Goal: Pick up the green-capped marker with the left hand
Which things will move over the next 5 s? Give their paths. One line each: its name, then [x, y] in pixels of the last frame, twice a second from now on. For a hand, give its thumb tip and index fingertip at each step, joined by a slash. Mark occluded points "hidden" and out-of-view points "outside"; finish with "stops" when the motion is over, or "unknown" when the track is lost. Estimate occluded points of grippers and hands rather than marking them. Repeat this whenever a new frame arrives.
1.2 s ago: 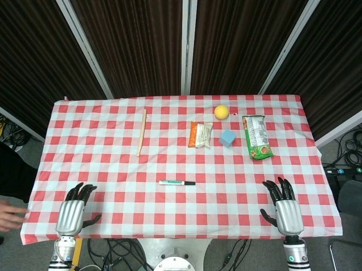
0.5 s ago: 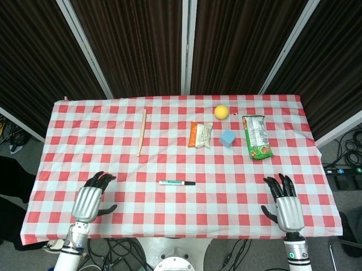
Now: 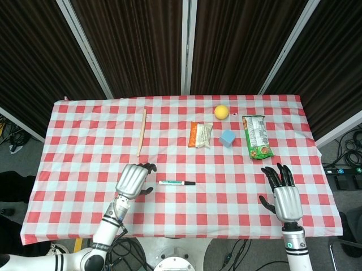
green and white marker: [173, 183] [173, 183] [173, 183] [172, 182] [173, 181] [181, 179] [190, 177] [193, 178] [193, 179] [192, 178] [186, 176]
black marker cap: [190, 183] [190, 183] [190, 183] [189, 181] [190, 179] [198, 177] [207, 174] [211, 176] [211, 176] hidden hidden
left robot hand: [152, 189]/[156, 169] [171, 191]/[177, 171] [169, 187]/[174, 172] [169, 183]/[172, 175] [170, 182]/[173, 176] [177, 181]/[180, 173] [186, 180]/[189, 169] [189, 181]/[193, 170] [189, 181]/[193, 170] [187, 180]/[191, 170] [180, 179]/[184, 168]
right robot hand: [260, 196]/[261, 168] [259, 198]/[260, 170] [256, 199]/[257, 172] [256, 199]/[257, 172] [257, 199]/[258, 171] [242, 192]/[240, 170] [225, 184]/[218, 169] [215, 179]/[209, 171] [210, 179]/[207, 174] [210, 178]/[208, 174] [214, 177]/[213, 175]

